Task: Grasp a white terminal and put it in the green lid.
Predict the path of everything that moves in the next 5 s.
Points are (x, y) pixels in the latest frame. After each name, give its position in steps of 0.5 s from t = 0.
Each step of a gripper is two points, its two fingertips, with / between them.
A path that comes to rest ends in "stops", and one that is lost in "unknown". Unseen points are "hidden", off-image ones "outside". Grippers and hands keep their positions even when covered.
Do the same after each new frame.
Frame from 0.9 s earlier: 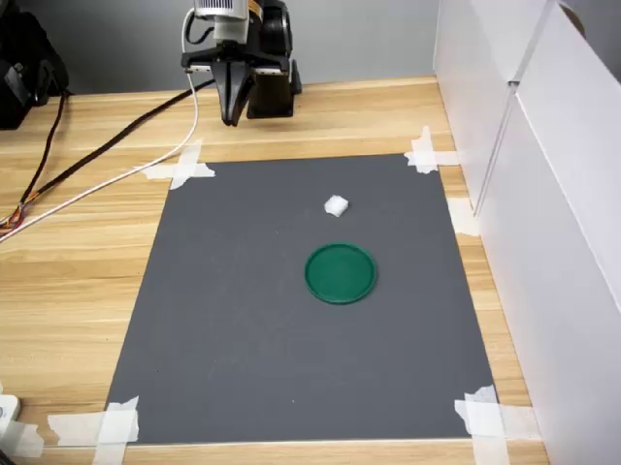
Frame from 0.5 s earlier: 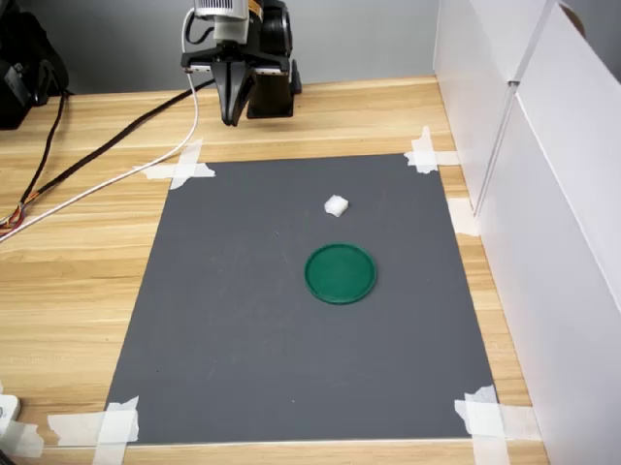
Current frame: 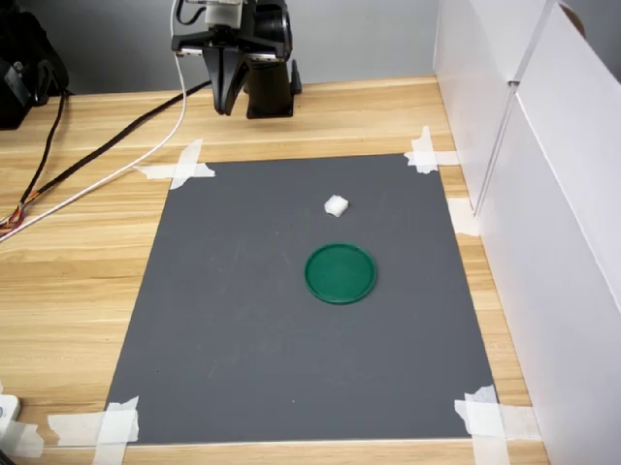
white terminal: (336, 205) (336, 205) (336, 205) (336, 205) (336, 205) (336, 205) (336, 205) (336, 205) (336, 205) (336, 205) (356, 189)
gripper: (224, 114)/(224, 114) (236, 123)/(236, 123) (298, 138)/(298, 138) (373, 108)/(373, 108) (372, 128)/(367, 133) (366, 128)/(343, 152) (330, 136)/(302, 165) (336, 162)/(314, 196) (347, 177)/(329, 211) (343, 191)/(330, 218) (352, 184)/(342, 202)

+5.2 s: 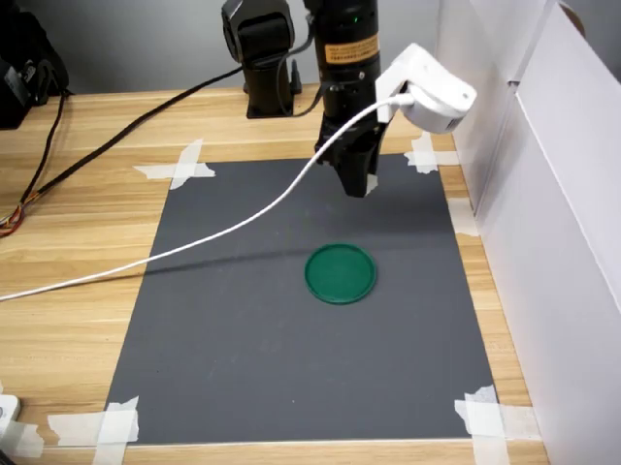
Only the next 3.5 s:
white terminal: (364, 183) (352, 212) (341, 241) (331, 266) (327, 274) stops
gripper: (366, 175)/(355, 192) (353, 214)/(337, 233) (343, 246)/(328, 266) (342, 246)/(322, 275) (356, 216)/(337, 239) (329, 113)/(329, 113) (228, 43)/(228, 43) (222, 108)/(222, 108)

